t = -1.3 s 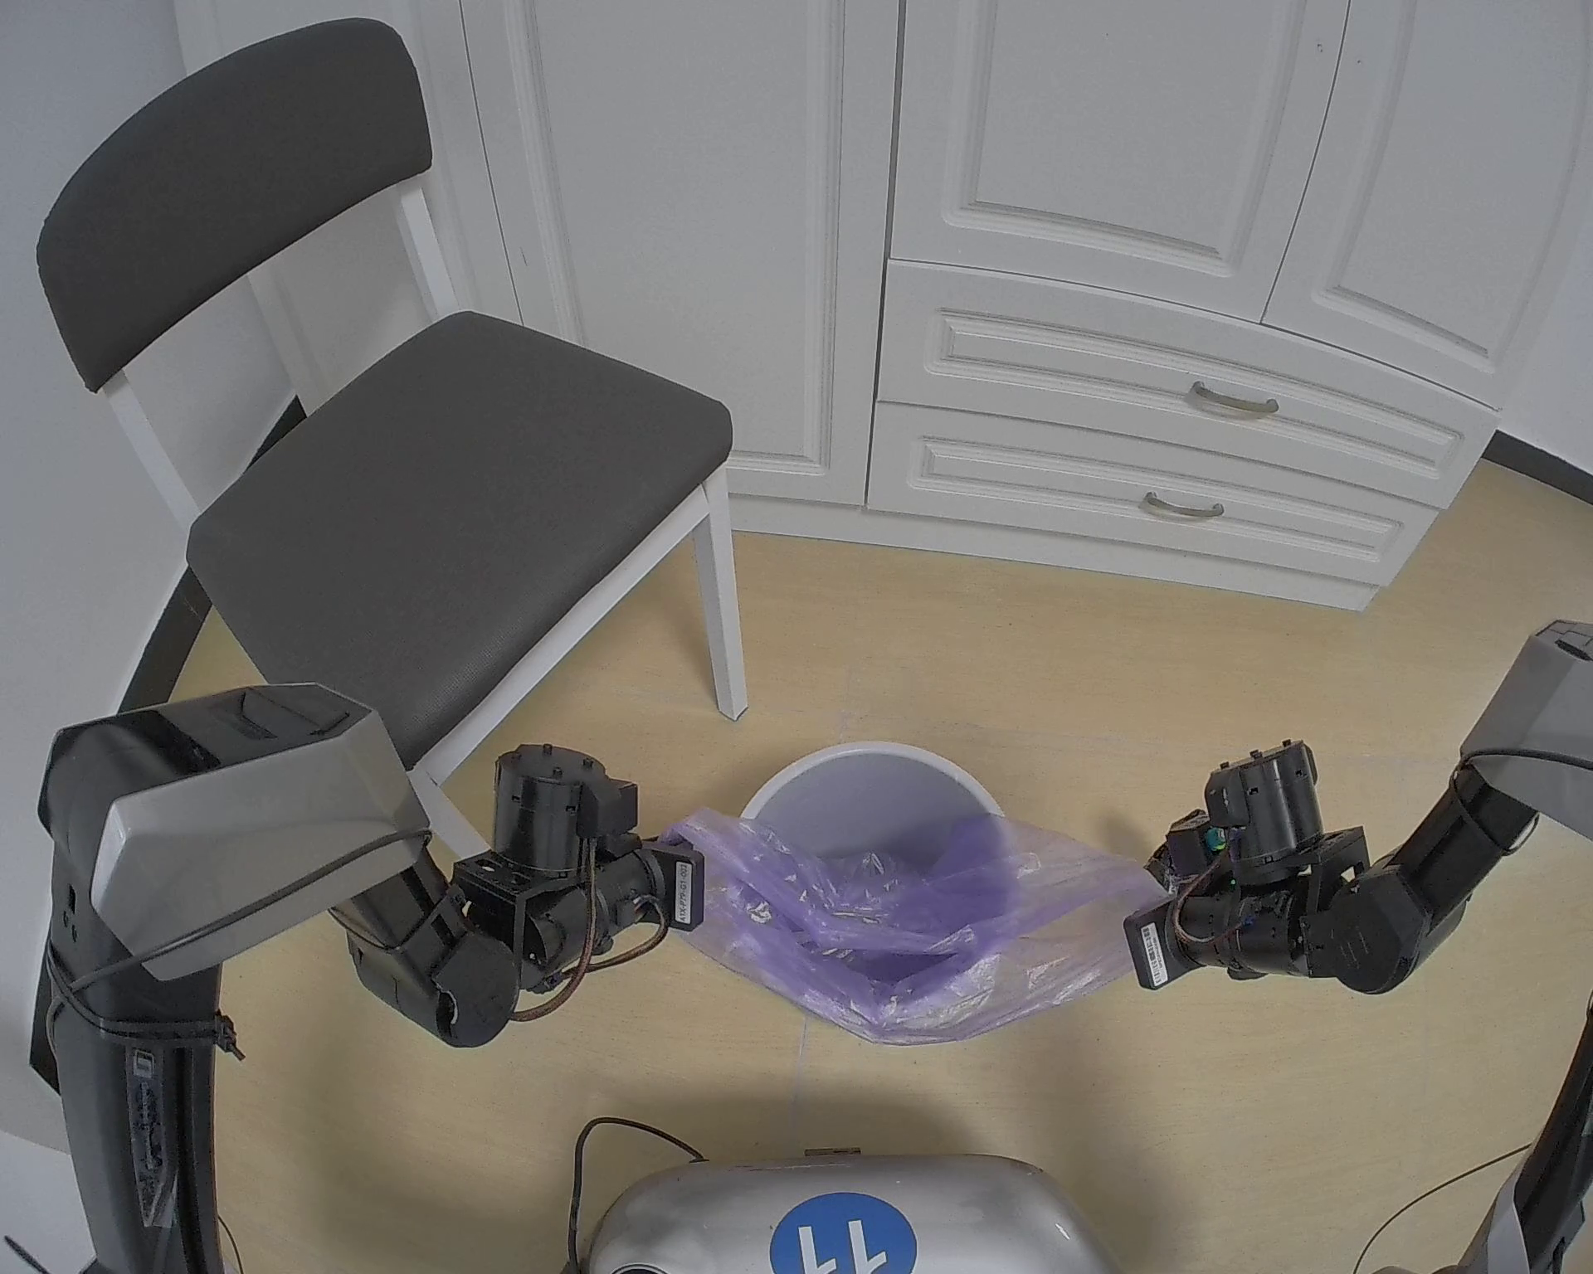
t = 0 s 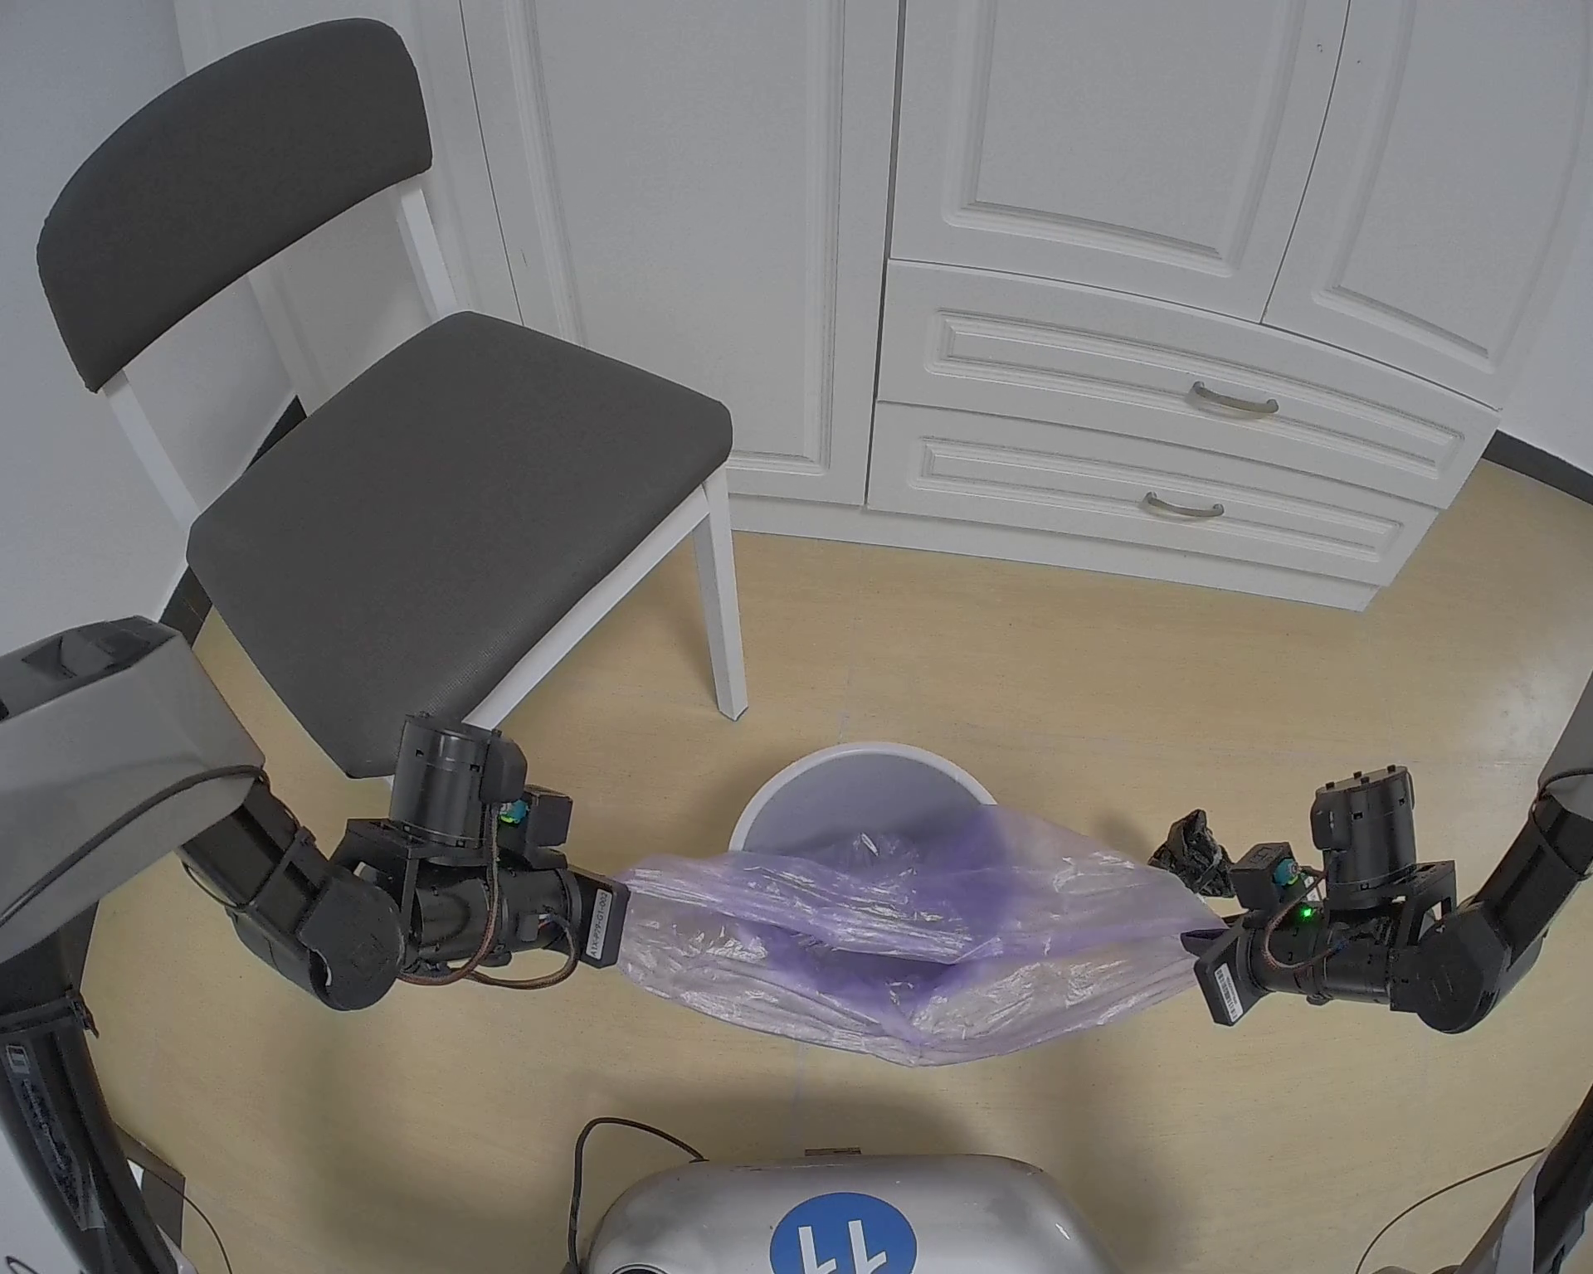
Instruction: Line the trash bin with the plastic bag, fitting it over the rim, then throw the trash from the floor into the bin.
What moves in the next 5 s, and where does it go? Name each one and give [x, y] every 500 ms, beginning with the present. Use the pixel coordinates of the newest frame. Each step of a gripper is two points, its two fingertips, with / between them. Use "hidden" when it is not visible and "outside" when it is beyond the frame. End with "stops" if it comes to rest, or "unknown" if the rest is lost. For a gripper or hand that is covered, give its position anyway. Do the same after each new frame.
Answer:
robot's left gripper: [619, 885]/[626, 888] [612, 887]/[618, 890] [639, 918]/[645, 921] [658, 903]/[664, 904] [597, 921]/[602, 923] [595, 946]/[601, 949] [637, 923]/[642, 926] [627, 852]/[633, 853] [627, 859]/[633, 861] [621, 887]/[627, 888] [618, 887]/[623, 888]
robot's right gripper: [1189, 939]/[1194, 935] [1218, 963]/[1222, 959] [1198, 967]/[1202, 963] [1176, 954]/[1180, 950] [1243, 967]/[1247, 963] [1245, 983]/[1249, 978] [1184, 959]/[1188, 955] [1154, 892]/[1158, 888] [1175, 908]/[1180, 904] [1160, 965]/[1164, 961] [1164, 969]/[1169, 964]

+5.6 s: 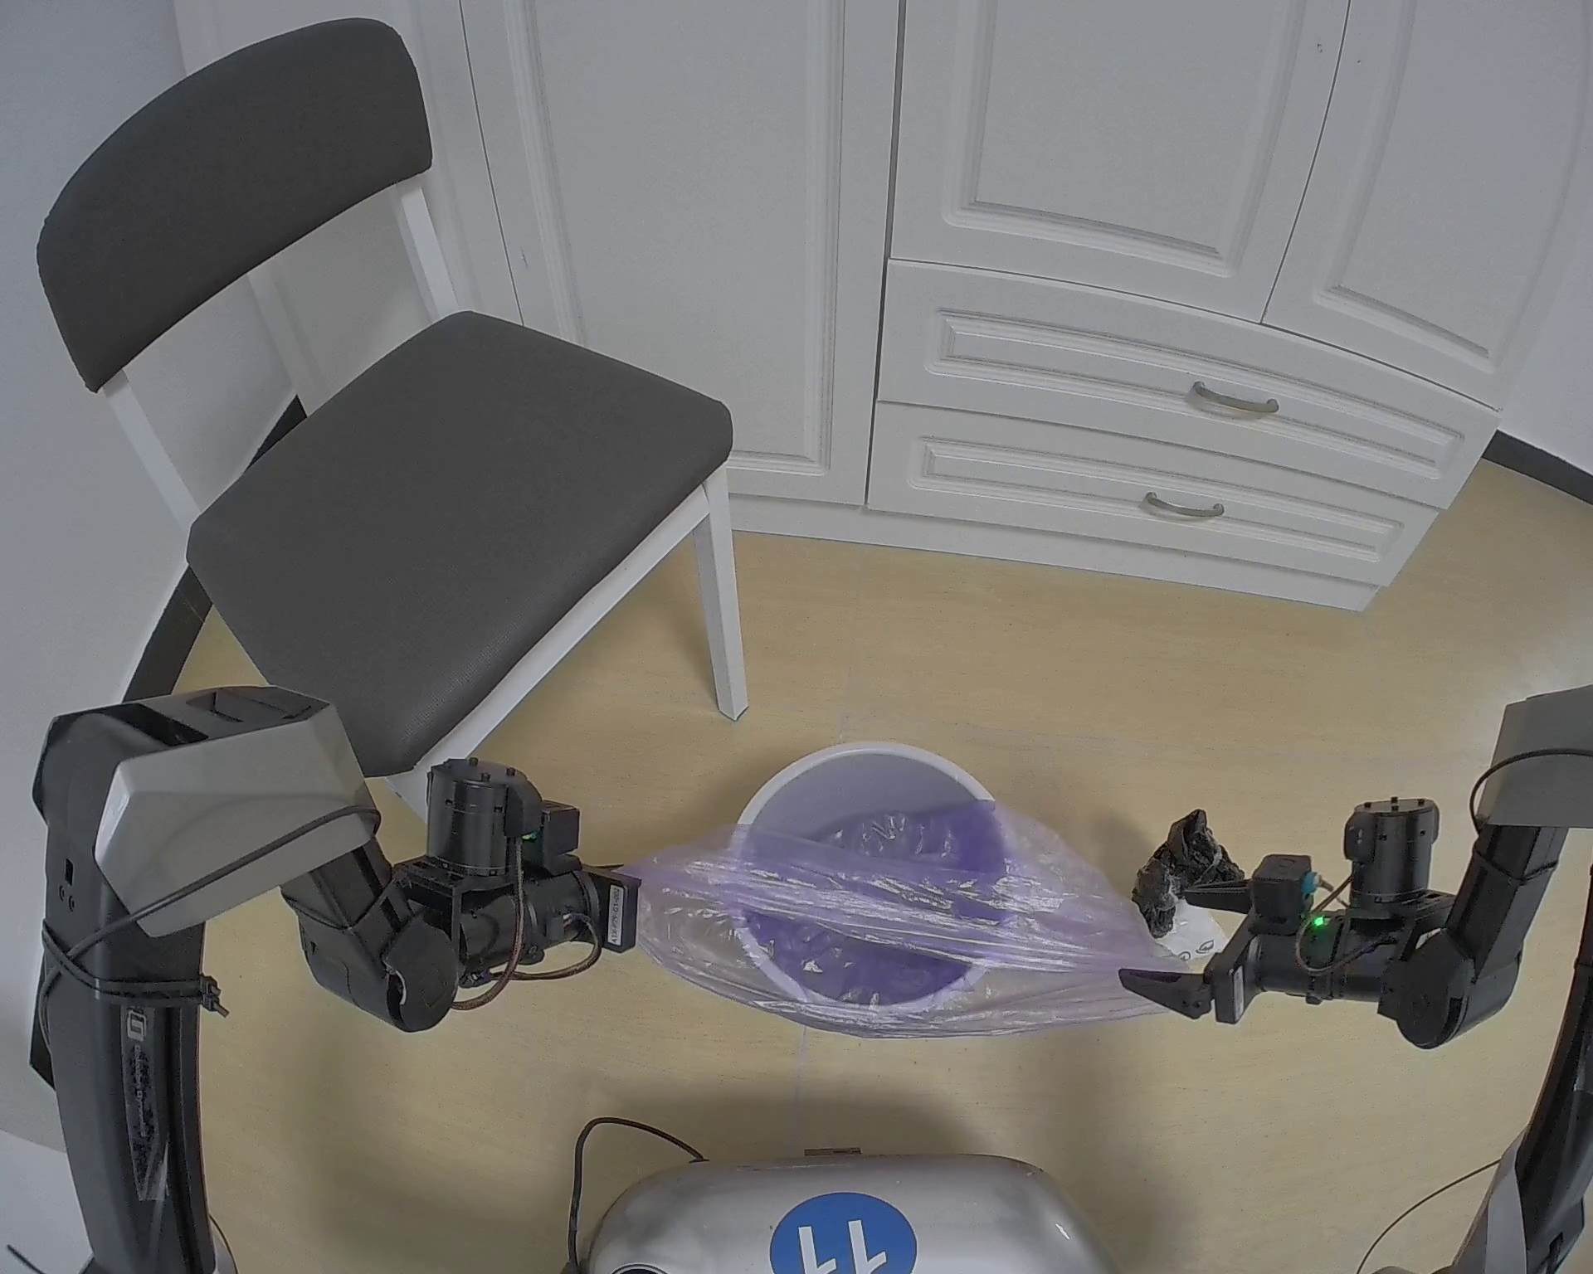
purple plastic bag: [894, 926] [892, 926] [891, 926] [888, 930] [883, 935] [879, 941] [875, 941] [869, 940] [861, 935] [859, 932] [857, 920]
robot's left gripper: [631, 872]/[636, 873] [631, 870]/[637, 871] [624, 864]/[629, 865] [578, 837]/[583, 838] [604, 862]/[626, 868] [579, 872]/[678, 904] [565, 818]/[667, 859] [565, 758]/[670, 800] [527, 676]/[629, 705] [501, 658]/[597, 685] [583, 714]/[683, 753]
robot's right gripper: [1128, 976]/[1190, 900] [1167, 899]/[1237, 842] [1205, 818]/[1308, 732] [1218, 801]/[1320, 702] [1216, 783]/[1319, 696] [1024, 853]/[1109, 736] [902, 913]/[967, 777] [849, 982]/[907, 858] [818, 971]/[873, 856] [833, 939]/[879, 850] [859, 858]/[863, 852]

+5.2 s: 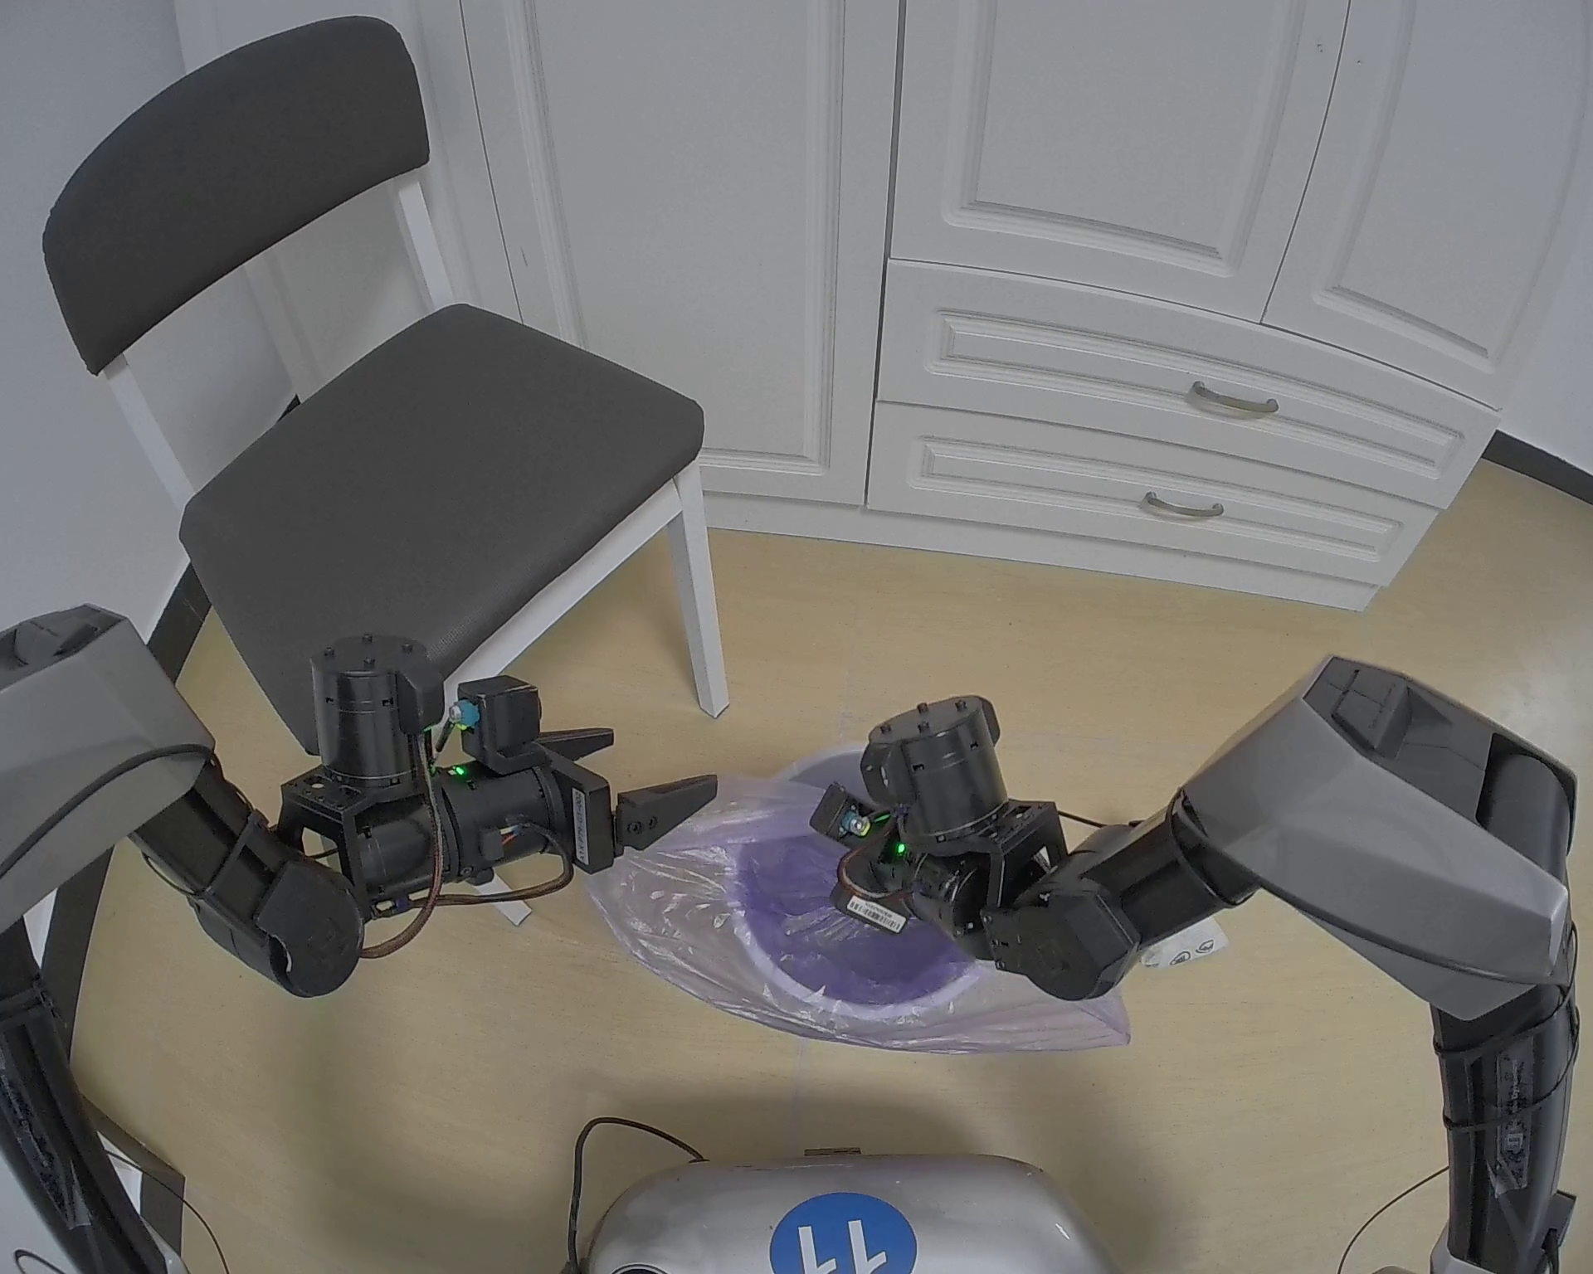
purple plastic bag: [856, 913] [864, 863] [866, 858] [869, 853] [869, 853] [869, 853] [869, 853] [881, 855] [901, 860] stops
robot's left gripper: [608, 736]/[708, 779] [615, 751]/[715, 794] [616, 755]/[716, 802] [617, 758]/[716, 808] [617, 760]/[716, 809] [616, 759]/[714, 809] [615, 761]/[714, 810] [615, 764]/[713, 812] [616, 767]/[714, 815] [619, 775]/[717, 823] [637, 782]/[744, 830]
robot's right gripper: [862, 818]/[865, 813] [881, 675]/[884, 670] [882, 624]/[886, 619] [841, 723]/[909, 620] [898, 813]/[1011, 736] [964, 866]/[1075, 798] [1031, 856]/[1078, 828] [1104, 820]/[1109, 817] [1141, 757]/[1147, 754] [1079, 793]/[1170, 741] [1061, 806]/[1176, 737]

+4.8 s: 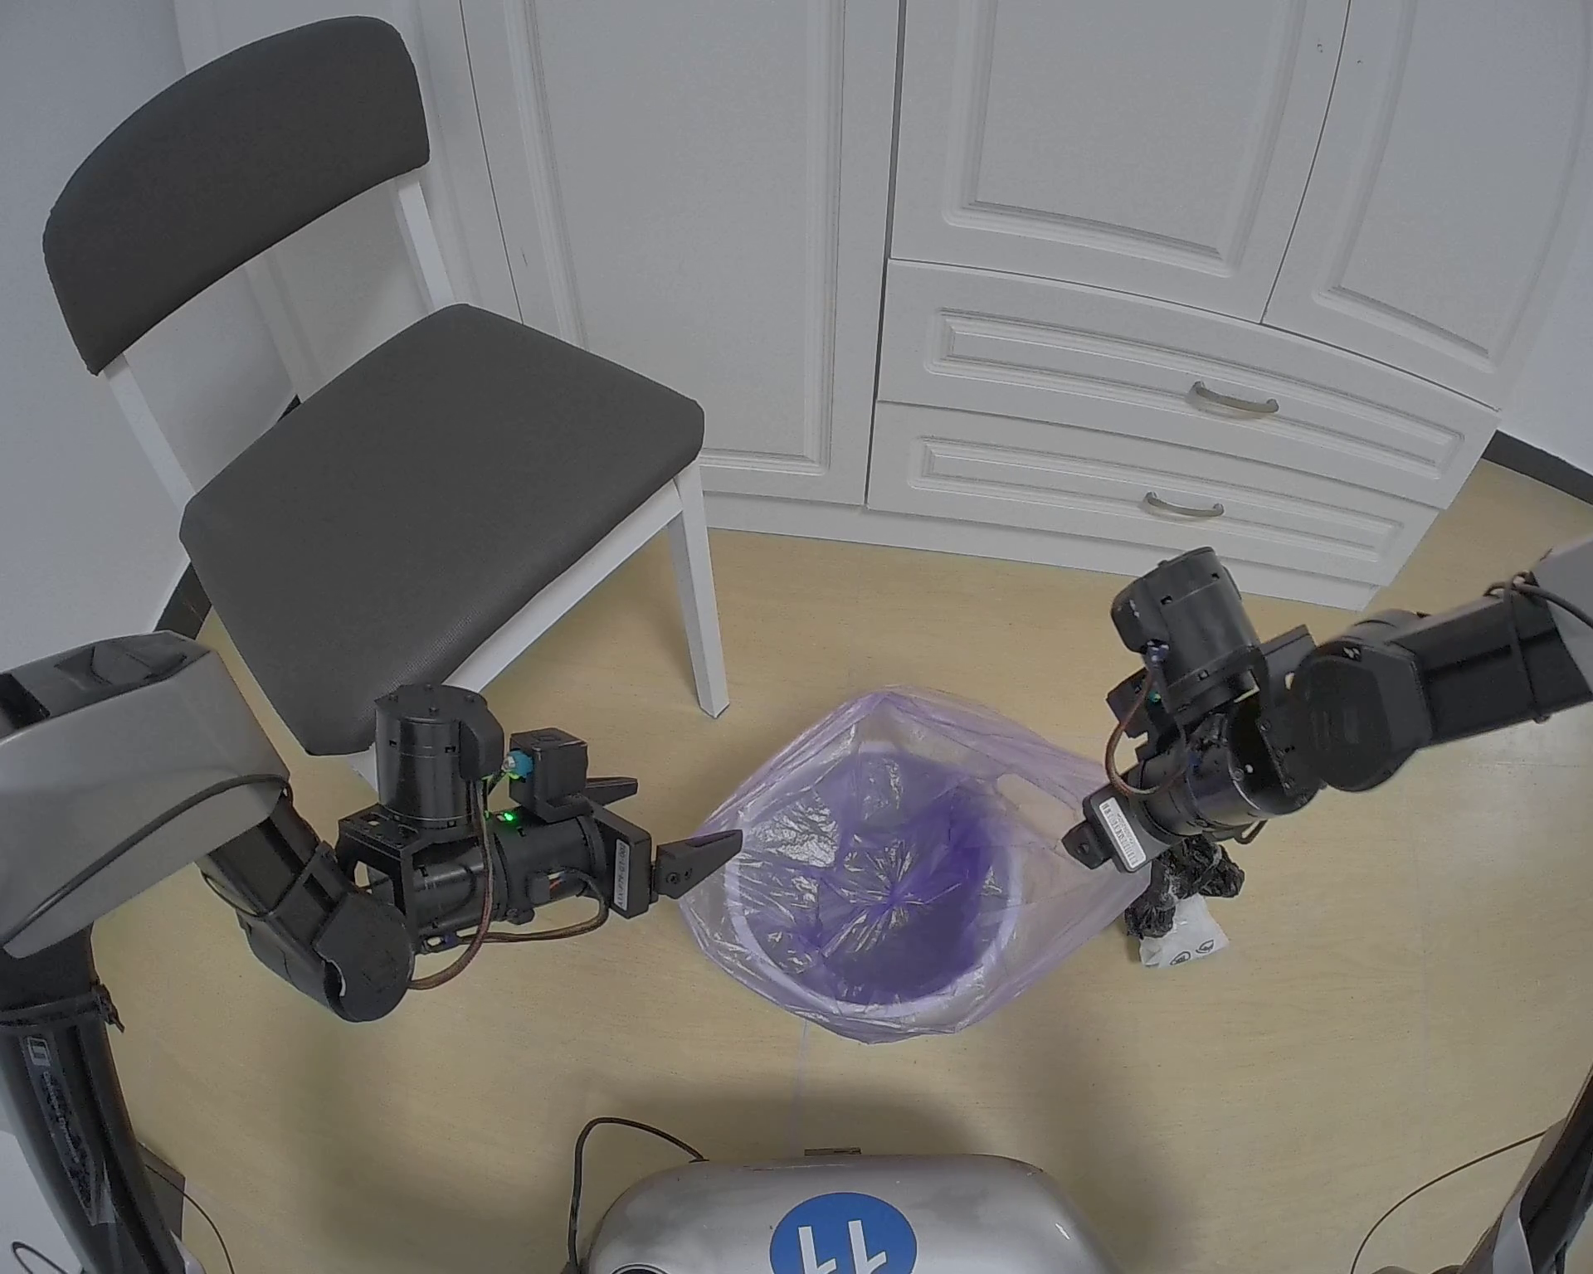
robot's left gripper: [633, 785]/[734, 834] [632, 771]/[744, 822] [638, 746]/[756, 813] [651, 781]/[765, 852] [663, 780]/[781, 854] [686, 803]/[809, 861] [701, 788]/[829, 828] [683, 797]/[811, 827] [698, 814]/[822, 852] [699, 819]/[815, 857] [672, 838]/[789, 877]
robot's right gripper: [1077, 838]/[1186, 765] [1050, 766]/[1172, 705] [1045, 765]/[1161, 700] [1032, 875]/[1134, 792] [1054, 955]/[1152, 869] [1037, 876]/[1148, 816] [1010, 884]/[1120, 820] [1008, 935]/[1115, 873] [995, 937]/[1099, 870] [1010, 922]/[1110, 864] [1013, 916]/[1115, 858]

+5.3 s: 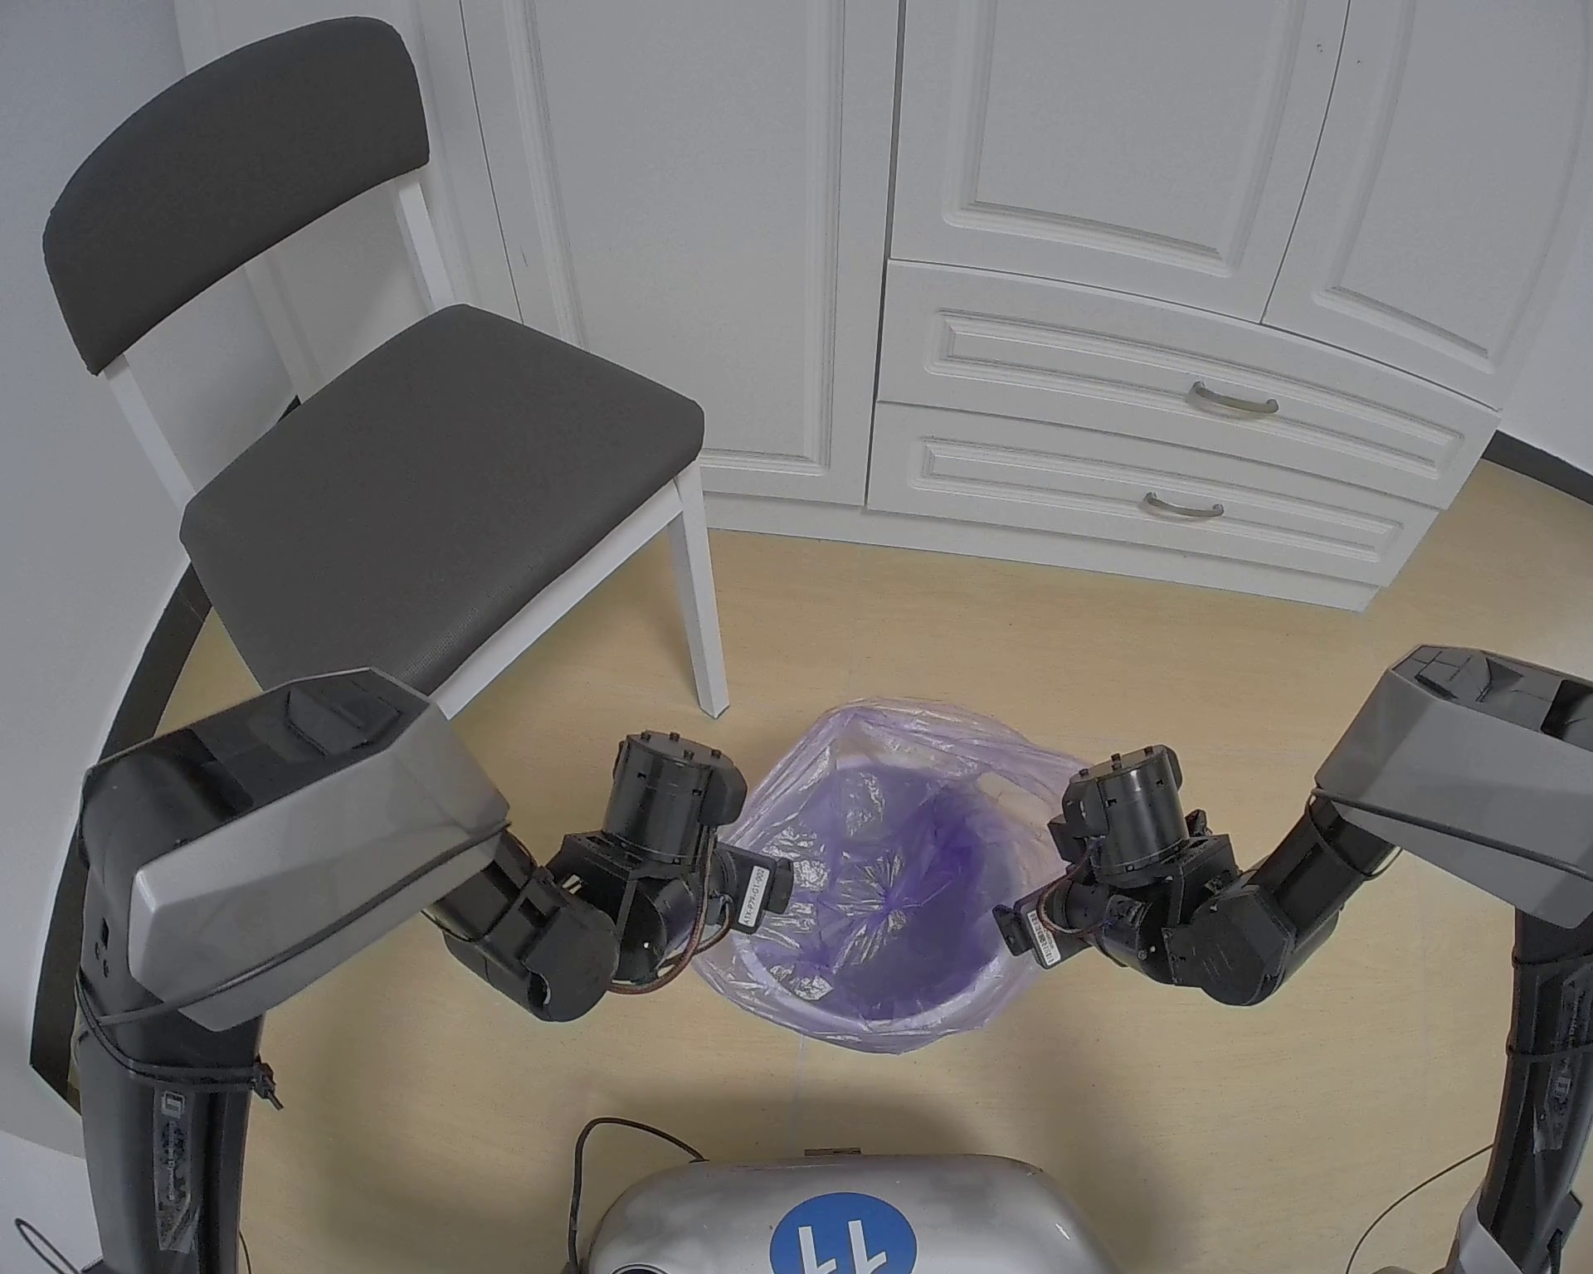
robot's left gripper: [662, 824]/[780, 861] [648, 813]/[767, 855] [642, 866]/[757, 910] [617, 865]/[731, 908] [642, 831]/[764, 890] [609, 658]/[726, 739] [590, 583]/[693, 672] [576, 417]/[661, 532] [494, 205]/[596, 337] [385, 117]/[500, 271] [235, 118]/[360, 274]
robot's right gripper: [1006, 911]/[1110, 853] [1004, 911]/[1108, 851] [1007, 924]/[1110, 864] [1015, 926]/[1117, 867] [1015, 914]/[1122, 849] [1042, 887]/[1154, 823] [1091, 896]/[1207, 832] [1109, 898]/[1227, 833] [1155, 881]/[1272, 823] [1195, 849]/[1312, 798] [1227, 838]/[1344, 789]

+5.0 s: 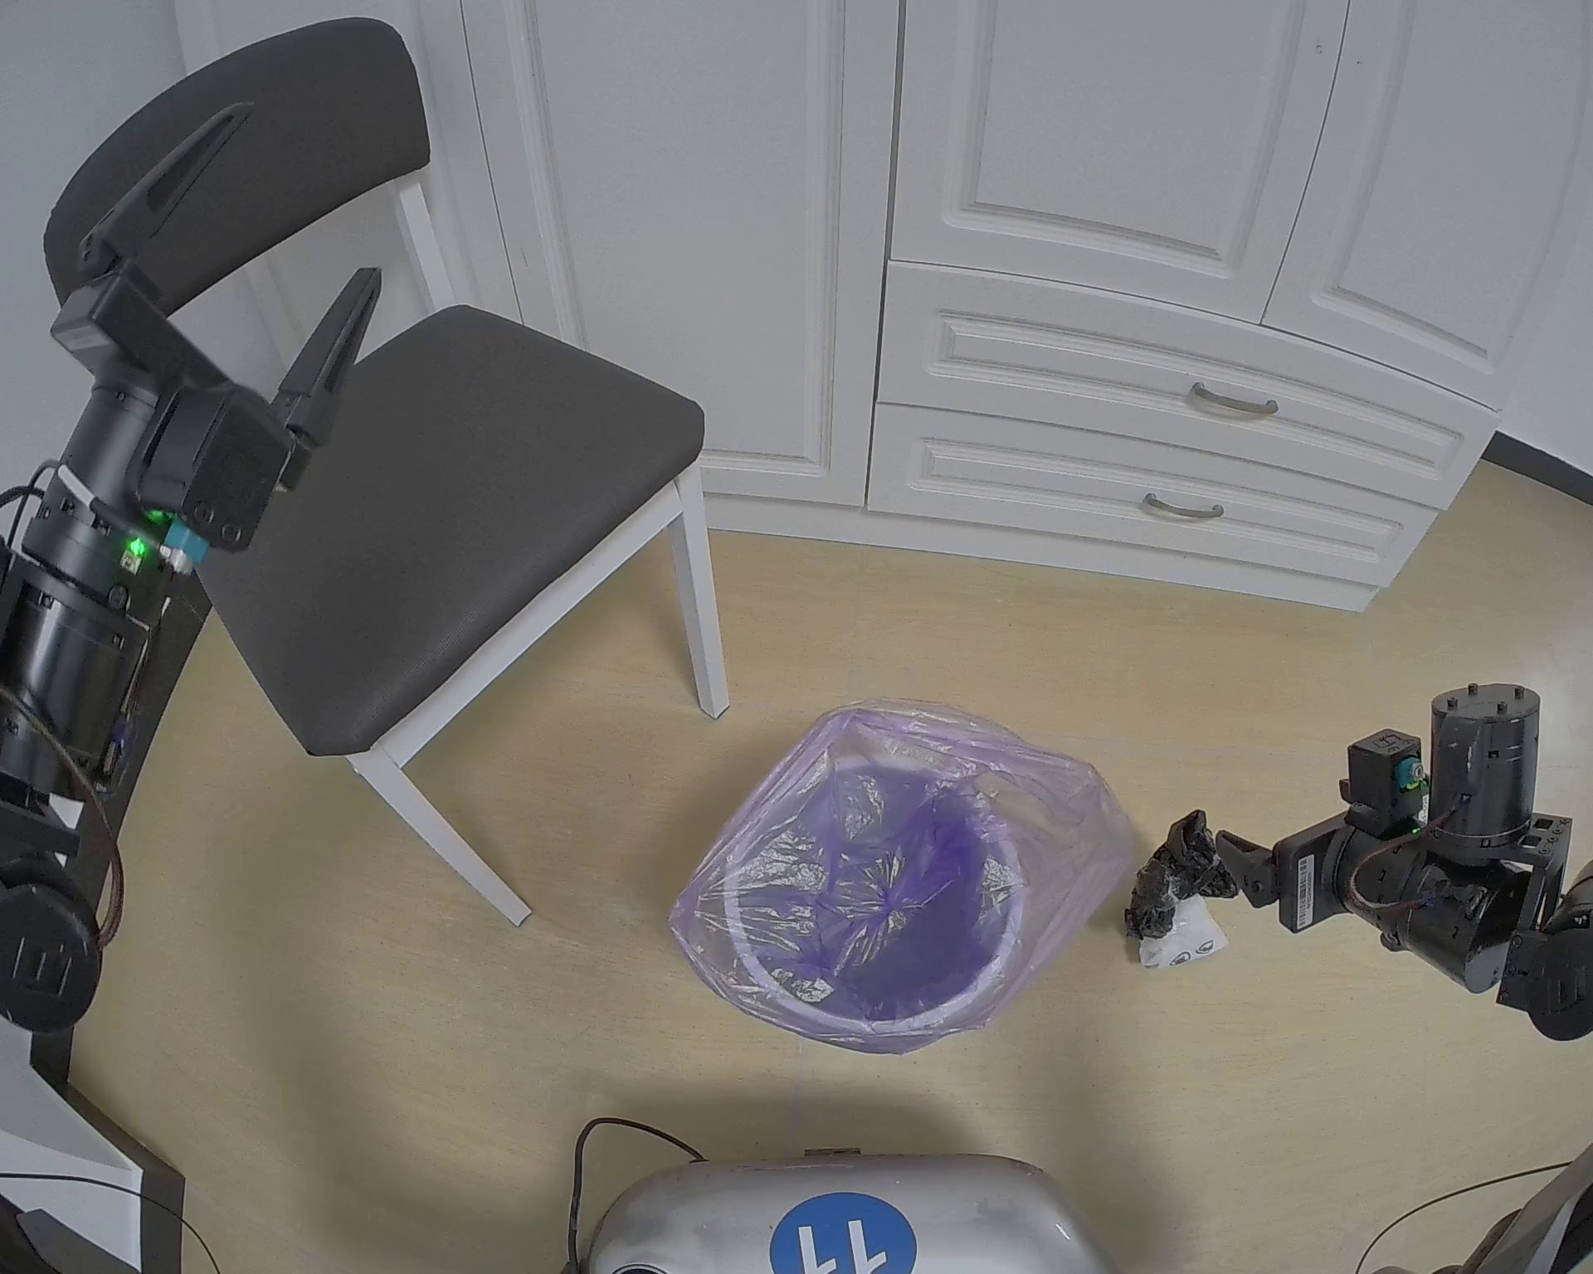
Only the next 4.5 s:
robot's left gripper: [235, 118]/[360, 274] [340, 262]/[474, 413] [477, 480]/[621, 557] [670, 723]/[800, 775] [685, 778]/[807, 810] [671, 769]/[784, 797] [636, 744]/[744, 765] [630, 729]/[735, 740] [615, 780]/[718, 793] [597, 807]/[706, 827]
robot's right gripper: [1227, 838]/[1344, 789] [1234, 828]/[1351, 779] [1197, 851]/[1315, 795] [1087, 808]/[1200, 758] [1066, 803]/[1169, 771] [1050, 800]/[1150, 784] [1040, 774]/[1139, 769] [1038, 756]/[1131, 766] [1046, 780]/[1137, 788] [1063, 817]/[1162, 813]

